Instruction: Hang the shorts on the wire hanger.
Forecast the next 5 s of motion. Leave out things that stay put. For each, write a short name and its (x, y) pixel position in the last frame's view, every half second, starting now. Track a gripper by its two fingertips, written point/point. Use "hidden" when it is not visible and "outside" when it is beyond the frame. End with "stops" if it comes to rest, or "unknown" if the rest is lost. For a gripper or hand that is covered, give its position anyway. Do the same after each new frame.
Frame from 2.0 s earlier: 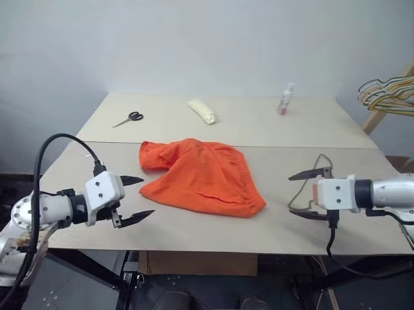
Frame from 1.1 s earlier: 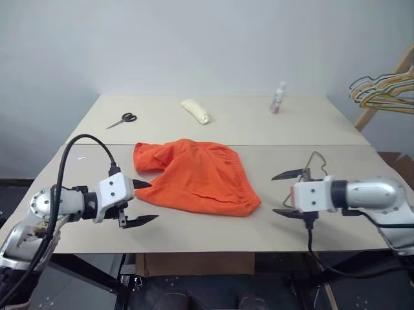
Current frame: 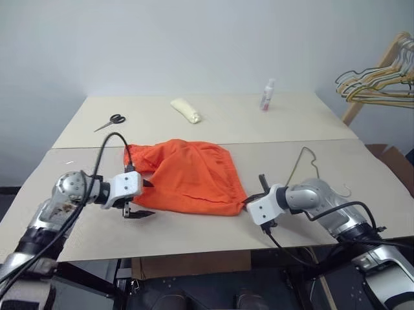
orange shorts: (187, 177) (185, 177) (185, 185) (191, 148) (198, 116) (192, 171) (190, 188) (188, 190) (187, 192) stops
green wire hanger: (305, 180) (303, 179) (300, 177) (305, 177) (290, 167) (301, 177) (307, 181) (308, 181) (309, 180) (310, 176) (309, 175)
left gripper: (154, 186)/(156, 213) (146, 194)/(147, 202) (139, 213)/(139, 216) (155, 129)/(156, 131) (140, 110)/(140, 112) (131, 212)/(131, 215) (142, 228)/(142, 238) (155, 208)/(156, 229) (169, 189)/(169, 220) (172, 187)/(173, 220) (188, 178)/(189, 216)
right gripper: (242, 201)/(243, 203) (242, 200)/(243, 203) (247, 209)/(247, 212) (245, 127)/(245, 130) (256, 105)/(255, 108) (248, 189)/(248, 192) (255, 207)/(255, 211) (270, 201)/(267, 207) (284, 195)/(280, 203) (307, 188)/(300, 202) (310, 181)/(298, 193)

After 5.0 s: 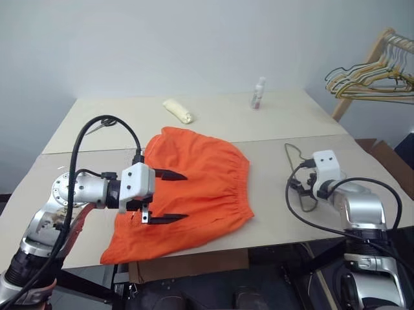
green wire hanger: (309, 175) (310, 176) (307, 176) (292, 151) (235, 100) (219, 107) (213, 110) (187, 95) (176, 92) (188, 97) (189, 94)
left gripper: (188, 178)/(189, 216) (190, 181)/(191, 219) (192, 180)/(193, 218) (201, 145)/(217, 168) (213, 92)/(217, 94) (204, 95)/(206, 97) (195, 94)/(198, 95) (158, 77)/(161, 79) (136, 70)/(140, 72) (151, 74)/(154, 77) (153, 74)/(156, 76)
right gripper: (310, 181)/(298, 193) (307, 191)/(298, 200) (304, 194)/(301, 196) (295, 176)/(292, 178) (248, 141)/(246, 143) (237, 147)/(235, 150) (242, 153)/(236, 161) (250, 162)/(241, 184) (231, 174)/(231, 193) (219, 169)/(217, 188) (218, 178)/(217, 180)

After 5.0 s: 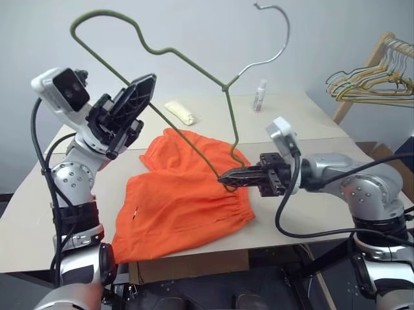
orange shorts: (186, 194) (186, 194) (186, 194) (185, 195) (183, 195) (184, 194) (180, 195) (186, 194) (185, 191) (175, 196) (173, 200)
green wire hanger: (189, 94) (220, 74) (285, 186) (287, 195) (280, 199) (274, 199) (261, 190) (258, 178) (250, 167) (233, 158) (217, 162)
left gripper: (153, 74)/(156, 76) (198, 154)/(204, 178) (190, 185)/(188, 216) (190, 190)/(188, 220) (189, 192)/(187, 223) (186, 194)/(184, 225) (186, 195)/(183, 225) (186, 195)/(184, 226) (193, 170)/(195, 201) (208, 114)/(204, 146) (198, 133)/(188, 159)
right gripper: (218, 178)/(217, 180) (228, 165)/(227, 167) (293, 228)/(293, 231) (298, 236)/(298, 238) (294, 238)/(294, 240) (290, 236)/(290, 238) (278, 223)/(278, 226) (270, 209)/(270, 211) (259, 205)/(259, 207) (256, 191)/(256, 193) (248, 189)/(248, 191)

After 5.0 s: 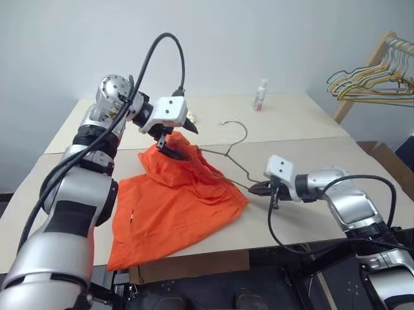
orange shorts: (173, 200) (173, 201) (172, 200) (169, 198) (169, 198) (172, 200) (187, 205) (191, 208) (197, 207) (215, 194) (223, 180)
green wire hanger: (217, 162) (213, 161) (210, 157) (208, 152) (208, 150) (208, 150) (210, 154) (207, 161) (208, 161) (209, 157) (215, 143)
left gripper: (198, 133)/(188, 159) (187, 147)/(184, 156) (182, 147)/(182, 151) (179, 142)/(178, 146) (179, 141)/(178, 144) (179, 141)/(178, 145) (181, 143)/(179, 147) (178, 149)/(177, 153) (177, 150)/(176, 154) (178, 145)/(177, 149) (183, 134)/(182, 136)
right gripper: (248, 189)/(248, 191) (247, 184)/(247, 187) (256, 172)/(252, 180) (284, 181)/(272, 191) (237, 202)/(232, 205) (235, 197)/(234, 199) (255, 197)/(254, 199) (262, 199)/(262, 202) (268, 192)/(267, 195) (278, 162)/(278, 165) (261, 144)/(261, 147)

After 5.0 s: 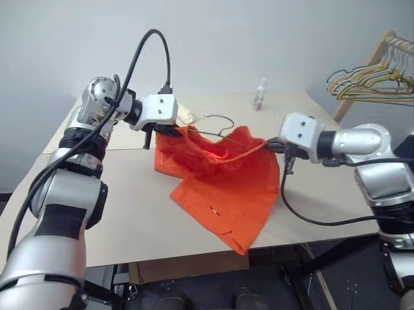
orange shorts: (223, 180) (224, 182) (223, 183) (223, 183) (231, 181) (271, 174) (342, 169) (377, 177) (382, 178) (382, 179) (382, 182)
green wire hanger: (215, 143) (219, 145) (218, 146) (220, 147) (238, 144) (311, 139) hidden hidden hidden hidden hidden
left gripper: (183, 134)/(182, 136) (188, 138)/(186, 141) (188, 139)/(186, 142) (188, 137)/(188, 146) (189, 129)/(192, 147) (193, 116)/(202, 142) (204, 100)/(219, 127) (216, 102)/(231, 130) (224, 105)/(238, 134) (226, 103)/(239, 132) (228, 101)/(241, 131)
right gripper: (261, 144)/(261, 147) (255, 142)/(254, 149) (255, 145)/(252, 158) (255, 151)/(251, 161) (267, 158)/(264, 162) (322, 155)/(320, 159) (386, 145)/(384, 148) outside outside outside outside

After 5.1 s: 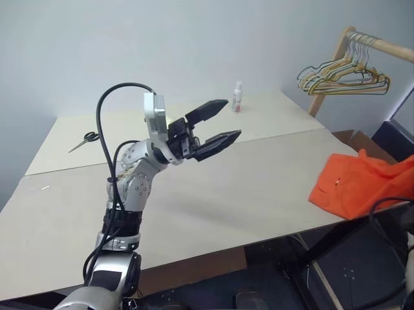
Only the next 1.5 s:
orange shorts: (382, 182) (386, 190) (391, 198) (397, 207)
left gripper: (228, 101)/(242, 131) (210, 113)/(225, 140) (189, 128)/(204, 152) (167, 143)/(183, 165)

